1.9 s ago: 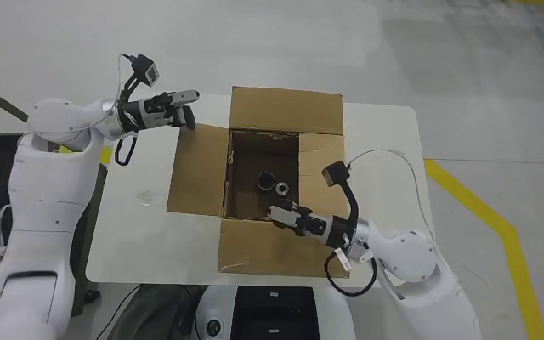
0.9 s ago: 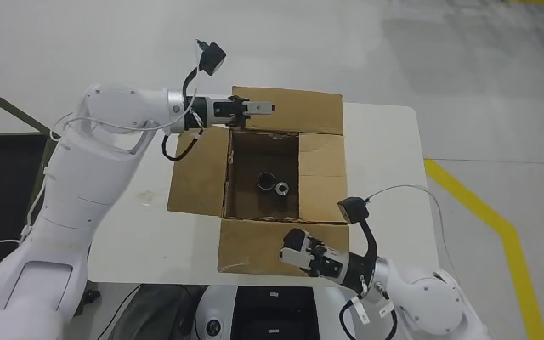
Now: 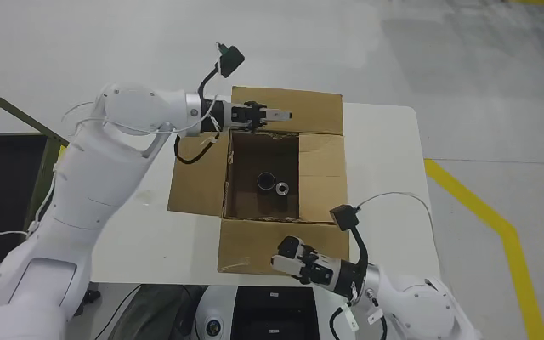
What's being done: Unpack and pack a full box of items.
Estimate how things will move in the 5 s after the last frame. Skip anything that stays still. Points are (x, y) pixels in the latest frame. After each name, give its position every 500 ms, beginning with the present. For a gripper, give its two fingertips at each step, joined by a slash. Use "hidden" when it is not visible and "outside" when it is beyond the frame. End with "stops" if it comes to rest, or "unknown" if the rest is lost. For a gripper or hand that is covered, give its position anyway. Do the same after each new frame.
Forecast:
robot's left gripper: (262, 121)/(291, 116) (291, 133)/(329, 129) (293, 156)/(330, 153) (300, 166)/(335, 162) (308, 159)/(338, 153) (320, 160)/(346, 158) (311, 146)/(328, 139) (262, 124)/(260, 111) (212, 110)/(194, 93) (172, 107)/(143, 85) (153, 105)/(132, 80)
robot's right gripper: (273, 263)/(280, 246) (275, 276)/(285, 255) (279, 280)/(287, 258) (280, 279)/(288, 257) (283, 261)/(294, 251) (304, 226)/(309, 228) (322, 223)/(321, 218) (355, 216)/(354, 210) (377, 195)/(376, 200) (373, 181)/(376, 194) (364, 178)/(370, 193)

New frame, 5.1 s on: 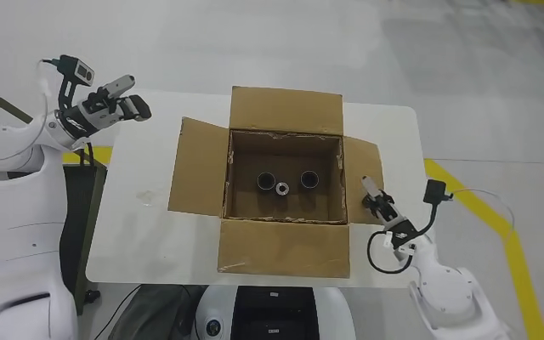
robot's right gripper: (363, 177)/(369, 193) (352, 176)/(361, 194) (337, 172)/(349, 191) (352, 164)/(367, 181) (302, 173)/(338, 176) (273, 184)/(319, 178) (273, 184)/(319, 178) (273, 184)/(319, 178) (271, 185)/(319, 175) (277, 180)/(323, 175) (285, 178)/(319, 176)

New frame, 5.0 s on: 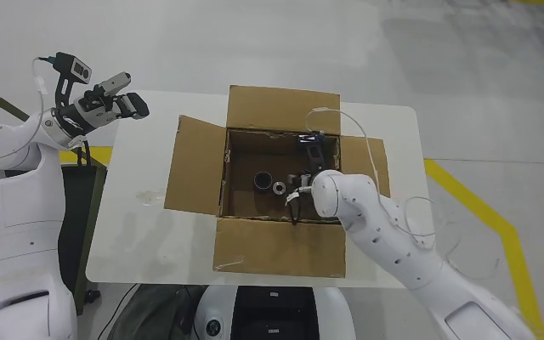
wide metal tube: (306, 179) (306, 179) (305, 179) (304, 178) (299, 176) (300, 176) (319, 172) (343, 168) (384, 162) (414, 161) (415, 168)
robot's right gripper: (285, 178)/(319, 176) (286, 180)/(322, 179) (287, 177)/(324, 178) (291, 177)/(312, 176) (285, 175)/(307, 172) (286, 176)/(309, 173) (286, 177)/(309, 174) (311, 174)/(337, 171) (378, 151)/(402, 157) (418, 150)/(439, 160) (410, 156)/(429, 168)

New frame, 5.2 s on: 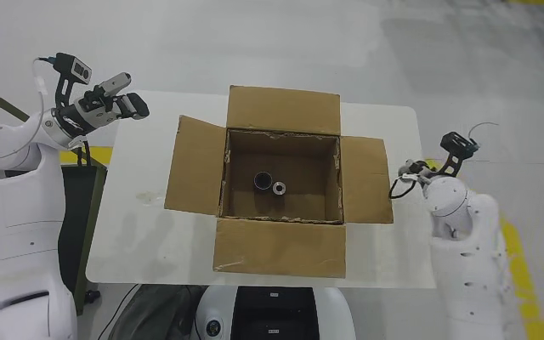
robot's right gripper: (408, 160)/(425, 172) (403, 167)/(419, 179) (403, 169)/(419, 182) (405, 156)/(442, 187) (416, 138)/(463, 169) (345, 154)/(403, 158) (294, 170)/(352, 156) (294, 170)/(352, 156) (294, 170)/(352, 156) (265, 190)/(310, 155) (265, 197)/(303, 164)

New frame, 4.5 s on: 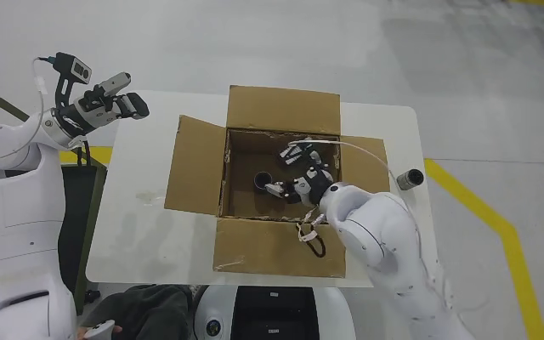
narrow silver cylinder: (279, 188) (279, 188) (279, 188) (279, 188) (279, 188) (279, 188) (279, 188) (281, 188) (285, 173) (288, 166) (288, 166)
robot's right gripper: (265, 190)/(310, 155) (265, 197)/(303, 164) (268, 199)/(302, 164) (265, 205)/(296, 170) (265, 208)/(292, 176) (268, 201)/(286, 181) (272, 197)/(281, 188) (281, 196)/(287, 189) (281, 177)/(289, 168) (285, 170)/(294, 161) (285, 170)/(294, 161)

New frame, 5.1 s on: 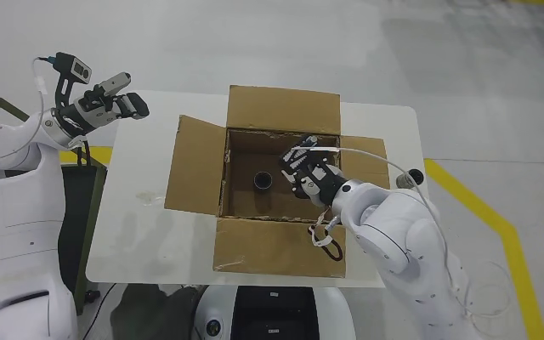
narrow silver cylinder: (288, 166) (291, 164) (294, 162) (339, 174) (394, 190) (405, 196) (416, 203) (418, 207) (411, 205) stops
robot's right gripper: (285, 170)/(294, 161) (285, 170)/(294, 161) (287, 167)/(297, 158) (334, 179)/(344, 172) (384, 194)/(394, 188) (384, 194)/(394, 189) (400, 202)/(409, 200) (406, 212)/(415, 212) (401, 205)/(409, 206) (402, 203)/(411, 205) (398, 201)/(414, 205)

